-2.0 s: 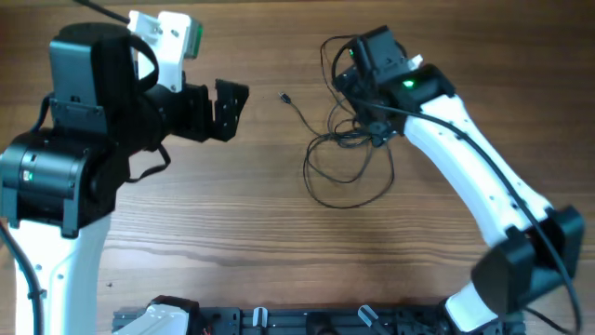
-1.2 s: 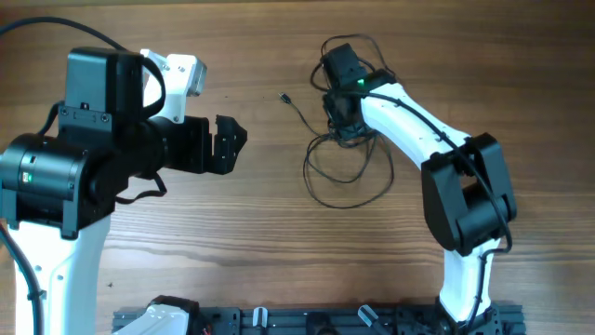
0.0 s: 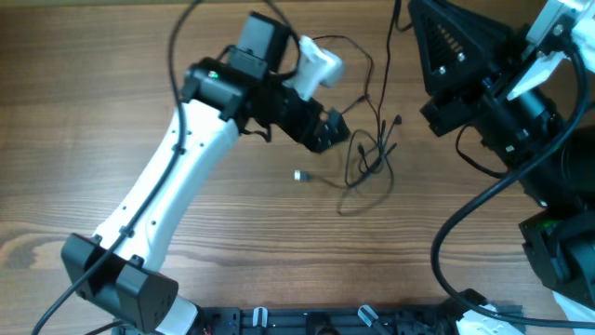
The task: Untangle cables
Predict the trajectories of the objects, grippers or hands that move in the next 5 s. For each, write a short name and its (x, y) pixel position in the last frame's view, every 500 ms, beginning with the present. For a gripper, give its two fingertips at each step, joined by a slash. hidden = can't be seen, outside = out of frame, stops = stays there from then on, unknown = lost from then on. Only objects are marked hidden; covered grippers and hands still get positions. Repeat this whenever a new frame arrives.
thin black cable: (363, 116) (362, 116) (361, 116) (320, 120) (259, 125) (238, 127) (242, 125) (264, 110) (268, 106) (297, 119) (310, 127)
thick black USB cable: (363, 158) (362, 161) (361, 165) (308, 147) (229, 120) (214, 114) (205, 113) (189, 117) (235, 130) (287, 123) (296, 124)
black connector cable: (379, 112) (372, 124) (365, 136) (323, 131) (264, 118) (238, 114) (260, 109) (318, 93) (332, 86) (358, 71) (351, 86)
robot's left gripper: (311, 108)/(345, 131) (378, 97)/(379, 147) (385, 87)/(385, 87) (205, 7)/(205, 7) outside outside outside (24, 76)/(24, 76) outside (233, 65)/(286, 60) (333, 56)/(347, 107)
robot's right gripper: outside (400, 6)/(401, 6) (369, 36)/(400, 14) (349, 56)/(389, 87) (261, 98)/(292, 91) (227, 118)/(267, 116) (225, 118)/(265, 117) (301, 111)/(302, 111) (360, 96)/(361, 96) (379, 38)/(380, 38) (355, 76)/(356, 76)

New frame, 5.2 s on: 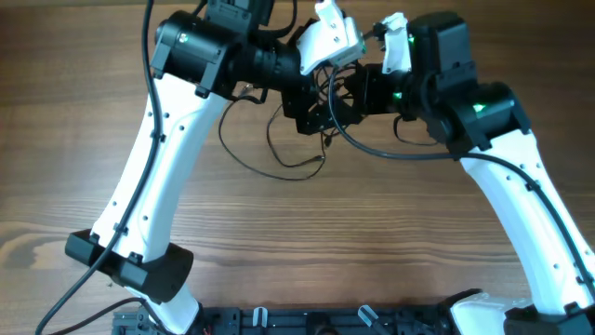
thin black cable: (309, 128) (314, 128) (314, 127) (313, 127) (313, 127) (321, 125) (323, 123) (321, 123) (321, 123) (329, 123) (335, 123)
thick black USB cable: (293, 128) (297, 126) (307, 117) (312, 115) (314, 117) (325, 118) (327, 117) (324, 116) (324, 116) (329, 121) (333, 126)
black connector cable: (342, 96) (361, 79) (370, 70) (373, 72) (372, 80) (393, 73) (396, 67) (390, 69) (390, 68) (404, 74) (416, 81)
robot's left gripper: (349, 65)/(359, 117) (339, 72)/(350, 117) (326, 37)/(366, 49) (347, 73)/(375, 23) (353, 60)/(354, 60) (202, 72)/(202, 72) (211, 56)/(211, 56) (360, 33)/(382, 61) (353, 44)/(384, 47) (371, 80)/(376, 19) (409, 86)/(416, 34)
robot's right gripper: (348, 82)/(349, 82) (367, 66)/(368, 66) (390, 56)/(390, 56) (388, 60)/(389, 60) (386, 65)/(387, 66) (401, 62)/(402, 63) (417, 60)/(418, 60) (412, 60)/(413, 60) (414, 57)/(414, 57) (431, 61)/(432, 61) (435, 78)/(436, 79)

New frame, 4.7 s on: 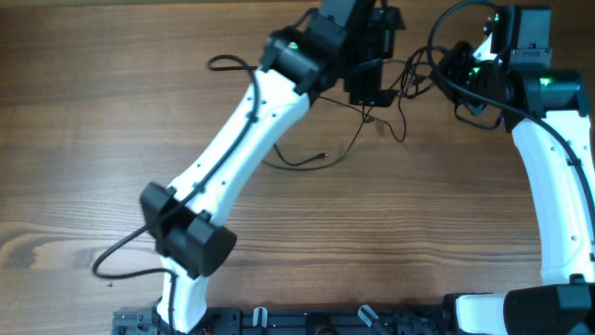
thin black cable: (335, 123) (335, 123) (335, 123) (335, 123) (335, 125) (338, 130) (339, 130) (339, 130) (339, 130) (339, 130) (316, 88)
thick black USB cable: (333, 125) (333, 127) (333, 128) (333, 128) (331, 131) (329, 139) (333, 141) (333, 141) (333, 141) (333, 141) (324, 98)
black connector cable: (414, 78) (418, 83) (418, 87) (417, 95) (415, 101) (416, 121) (425, 135) (431, 153) (435, 163) (437, 167) (390, 42)
robot's left gripper: (398, 89)/(404, 31) (415, 79)/(422, 25) (425, 95)/(436, 40) (357, 94)/(357, 94) (171, 63)/(185, 36) (162, 115)/(199, 66) (158, 122)/(200, 77) (165, 121)/(211, 80) stops
robot's right gripper: (434, 73)/(434, 74) (437, 81)/(438, 81) (441, 84)/(442, 85) (428, 92)/(429, 93) (420, 76)/(457, 106) (422, 79)/(431, 127) (454, 59)/(505, 73) (428, 176)/(430, 219) (436, 156)/(435, 196) (430, 179)/(430, 180) (396, 30)/(396, 30)

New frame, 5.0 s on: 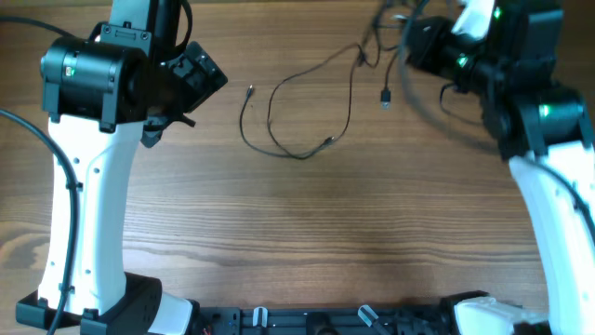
thin black cable: (316, 88) (306, 105) (302, 112) (306, 118) (311, 128) (311, 128) (311, 128) (299, 119) (249, 88) (242, 103) (292, 111)
thick black USB cable: (324, 98) (308, 111) (302, 116) (306, 121) (311, 128) (311, 128) (311, 128) (300, 119) (258, 96) (248, 109) (309, 115)
black connector cable: (390, 42) (367, 58) (358, 66) (364, 77) (374, 93) (374, 88) (374, 89) (352, 72) (273, 48) (266, 70) (327, 81)
robot's left gripper: (164, 120)/(210, 80) (261, 60)/(304, 58) (331, 35)/(352, 65) (341, 29)/(361, 61) (366, 22)/(389, 54) (323, 32)/(352, 53) (343, 60)/(366, 88) (362, 52)/(362, 52) (253, 0)/(253, 0) (245, 5)/(245, 5) (223, 4)/outside
robot's right gripper: (396, 30)/(396, 30) (364, 50)/(364, 50) (364, 53)/(364, 52) (386, 63)/(387, 63) (386, 70)/(386, 70) (386, 70)/(386, 69) (386, 70)/(386, 70) (360, 85)/(405, 61) (310, 63)/(348, 73) (256, 69)/(287, 57) (237, 52)/(238, 51)

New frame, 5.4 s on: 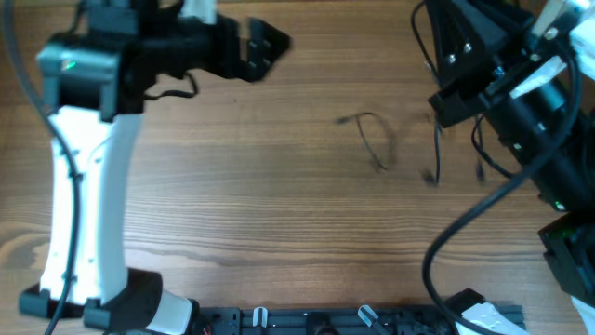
thin black cable: (395, 126) (339, 116) (318, 107) (353, 168) (367, 172) (366, 168) (360, 164) (353, 204) (392, 251) (402, 261) (402, 261)
thick black USB cable: (435, 121) (299, 23) (330, 51) (451, 177) (432, 158) (421, 147) (398, 109) (350, 127) (436, 234) (460, 260) (460, 261)
black connector cable: (460, 102) (293, 19) (339, 42) (417, 139) (414, 135) (405, 117) (412, 88) (448, 75) (522, 149) (495, 78) (509, 74)
robot's left gripper: (241, 30)/(288, 43) (193, 26)/(245, 39) (202, 36)/(253, 48) (298, 72)/(341, 59) (376, 105)/(418, 75) (347, 81)/(393, 51) (363, 72)/(411, 42) (255, 101)/(298, 80) (168, 113)/(206, 89) (195, 90)/(246, 70) (159, 99)/(217, 79)
robot's right gripper: outside outside outside outside outside outside outside outside outside outside outside/(593, 26)

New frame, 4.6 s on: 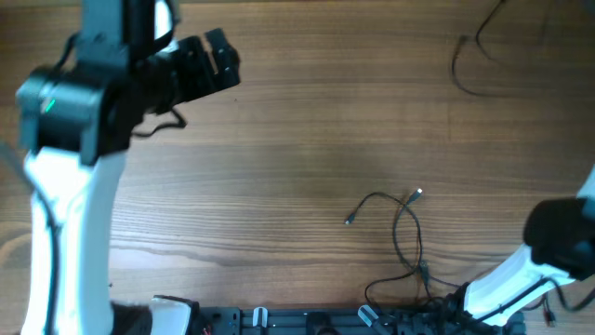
black connector cable: (483, 56) (516, 79) (521, 74) (525, 70) (530, 65) (530, 57) (530, 56) (532, 79) (514, 80) (516, 77) (524, 75)
robot's left gripper: (182, 78)/(237, 58) (159, 104)/(217, 84) (158, 108)/(217, 89) (157, 117)/(216, 99) (157, 118)/(216, 100) (157, 119)/(216, 101) (156, 119)/(216, 103) (157, 114)/(217, 98) (156, 124)/(216, 109) (164, 113)/(222, 98) (166, 125)/(224, 113)
robot's right gripper: outside outside/(536, 42) (469, 74)/(467, 115) (454, 56)/(487, 72) (430, 86)/(454, 75) (484, 9)/(484, 9) outside (589, 67)/(589, 68) (514, 44)/(515, 83) (432, 32)/(466, 35) (446, 45)/(487, 37)

